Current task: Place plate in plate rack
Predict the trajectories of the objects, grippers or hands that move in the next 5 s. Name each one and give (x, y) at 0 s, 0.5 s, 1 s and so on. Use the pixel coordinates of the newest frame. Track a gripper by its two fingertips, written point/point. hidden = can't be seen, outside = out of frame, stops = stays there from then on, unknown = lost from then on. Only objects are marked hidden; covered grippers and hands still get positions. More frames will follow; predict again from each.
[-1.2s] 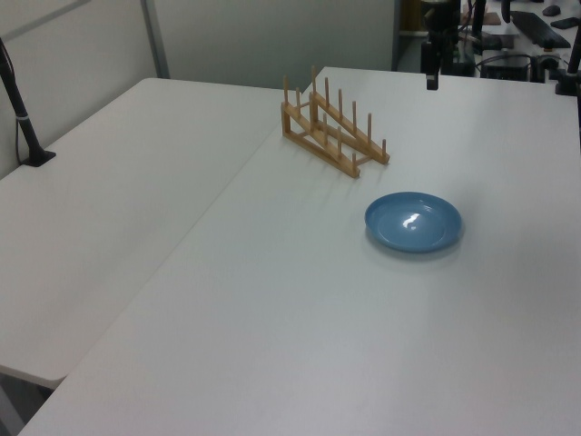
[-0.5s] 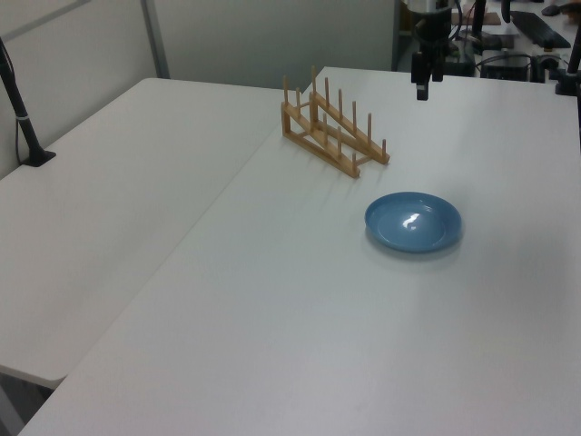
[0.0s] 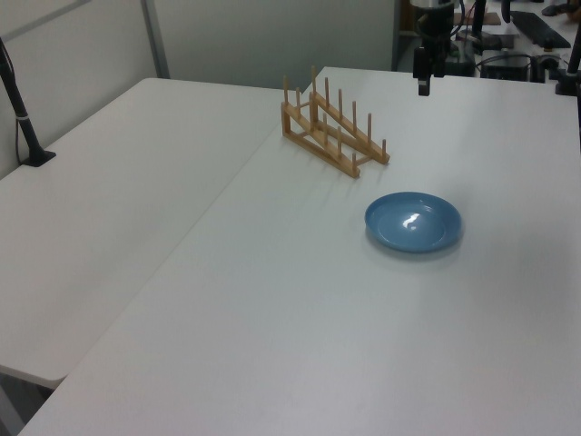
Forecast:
blue plate: (413, 222) (413, 222) (413, 222) (413, 222) (412, 222) (408, 223) (398, 218) (381, 182) (358, 116) (341, 74) (331, 57)
gripper: (439, 78)/(424, 95) (431, 98)/(422, 113) (422, 127)/(417, 140) (408, 176)/(407, 188) (402, 200)/(401, 211) (400, 202)/(400, 206) (399, 201)/(399, 204) (382, 152)/(382, 153) (361, 80)/(361, 81) (349, 29)/(349, 31) (343, 20)/(343, 22)

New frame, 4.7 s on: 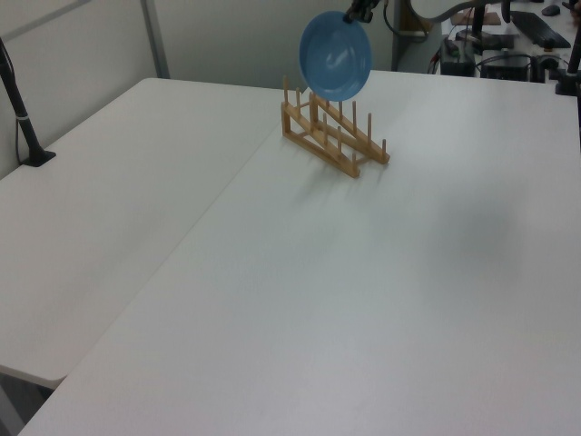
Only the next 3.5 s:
blue plate: (336, 55) (326, 59) (323, 57) (326, 71) (331, 91) (331, 98) stops
gripper: (346, 19)/(346, 20) (340, 24)/(339, 25) (340, 23)/(339, 25) (341, 37)/(341, 39) (348, 58)/(347, 60) (352, 62)/(349, 73) (356, 60)/(341, 83) (367, 111)/(345, 126)

